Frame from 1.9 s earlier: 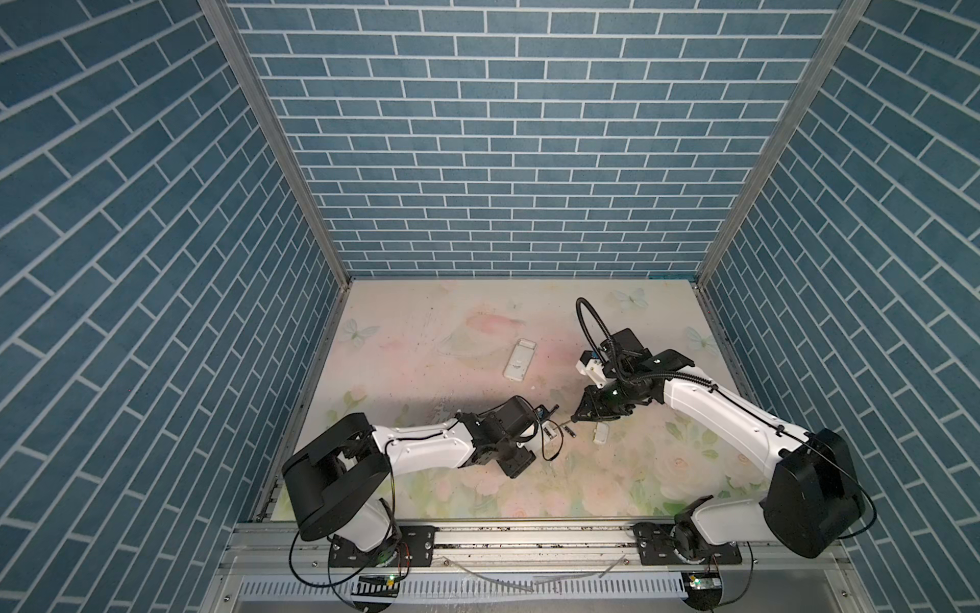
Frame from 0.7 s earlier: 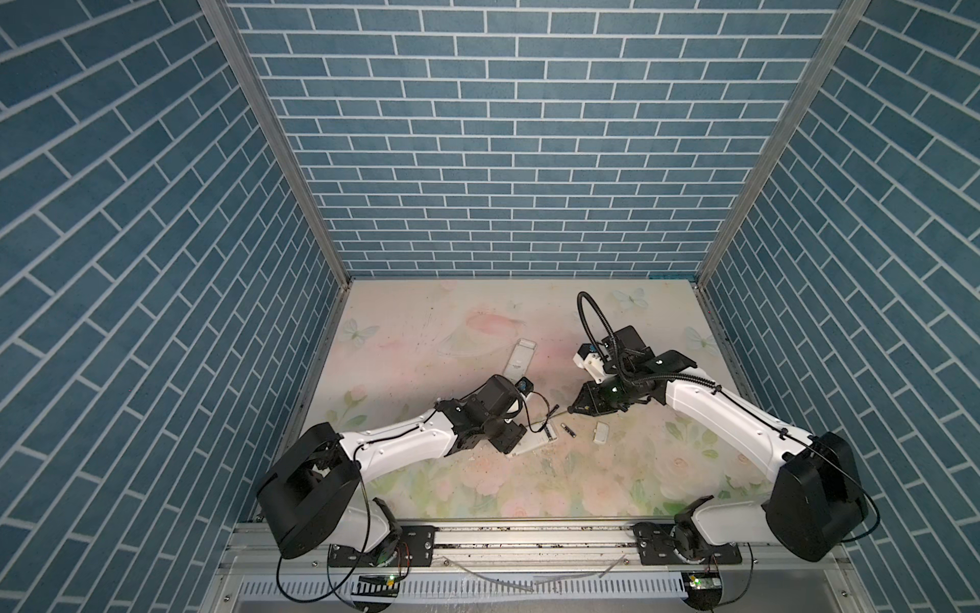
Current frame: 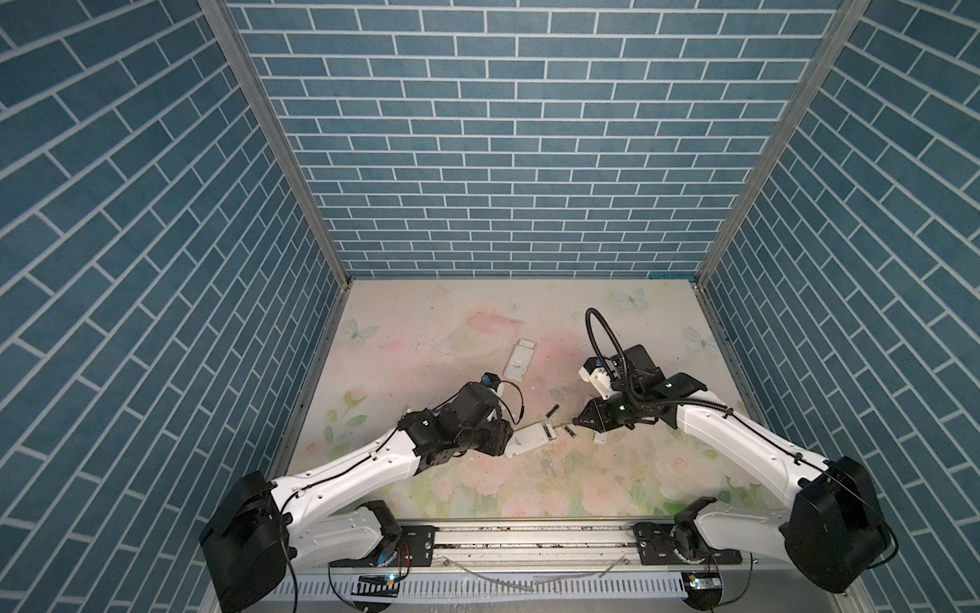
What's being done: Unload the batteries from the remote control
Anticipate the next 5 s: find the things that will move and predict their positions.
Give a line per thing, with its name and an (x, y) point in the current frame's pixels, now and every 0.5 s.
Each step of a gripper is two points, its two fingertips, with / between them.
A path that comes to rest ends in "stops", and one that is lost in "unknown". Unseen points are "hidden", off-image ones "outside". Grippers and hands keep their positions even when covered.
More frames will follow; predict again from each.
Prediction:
black and yellow screwdriver: (579, 420) (578, 423) (578, 427) (576, 431) (572, 436) (565, 445) (562, 451) (562, 451) (562, 451) (562, 454) hidden
robot's left gripper: (491, 426)/(512, 433) (490, 446)/(509, 446) (494, 450)/(512, 447) (495, 454)/(512, 450) (495, 456)/(512, 451) (493, 453)/(511, 448) (501, 421)/(516, 420) (528, 405)/(539, 406) (530, 412)/(535, 413) stops
robot's right gripper: (578, 422)/(583, 420) (573, 421)/(577, 418) (574, 428)/(579, 423) (570, 434)/(575, 429) (567, 440)/(572, 434) (562, 453)/(566, 447) (555, 455)/(560, 449) (556, 453)/(561, 448) (560, 453)/(565, 447) (561, 455)/(567, 450) (559, 464)/(565, 460)

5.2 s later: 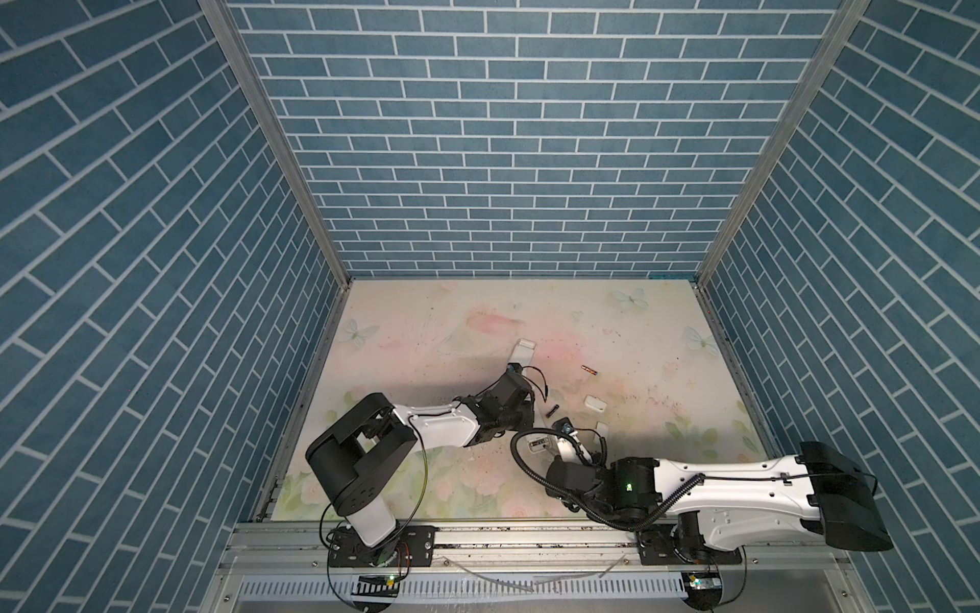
black and yellow screwdriver: hidden hidden hidden (563, 461) (564, 461) (565, 461) (565, 461) hidden hidden hidden (608, 383)
small dark battery: (536, 444) (536, 444) (536, 444) (539, 443) (551, 440) (608, 427) (643, 418) hidden hidden (694, 483) hidden
robot's left gripper: (527, 414)/(529, 414) (528, 414)/(529, 414) (531, 417)/(531, 417) (532, 417)/(532, 417) (532, 417)/(532, 417) (534, 416)/(534, 416) (523, 416)/(534, 415) (497, 387)/(519, 386) (471, 388)/(493, 385) (464, 387)/(487, 384) (455, 385)/(480, 382)
robot's right gripper: (559, 467)/(565, 463) (559, 469)/(566, 466) (560, 469)/(567, 466) (566, 468)/(573, 466) (565, 468)/(572, 466) (563, 466)/(569, 463) (580, 458)/(587, 456) (637, 402)/(645, 404) (622, 385)/(629, 387) (599, 384)/(629, 399) (625, 375)/(659, 397)

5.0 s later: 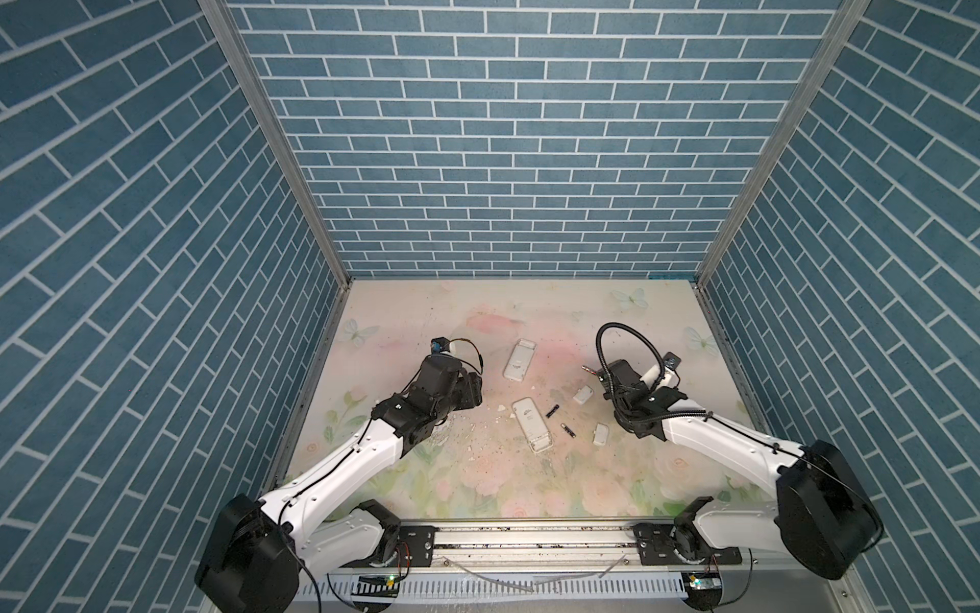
black and yellow screwdriver: (608, 383) (619, 395) stops
robot's left gripper: (455, 384)/(481, 380) (433, 380)/(468, 373) (376, 366)/(417, 359) (349, 378)/(390, 369) (367, 368)/(405, 362) (379, 363)/(416, 361) (380, 362)/(417, 360) (381, 361)/(418, 359) stops
robot's right gripper: (631, 374)/(664, 399) (665, 387)/(703, 409) (671, 362)/(711, 376) (666, 356)/(704, 365) (659, 360)/(697, 368) stops

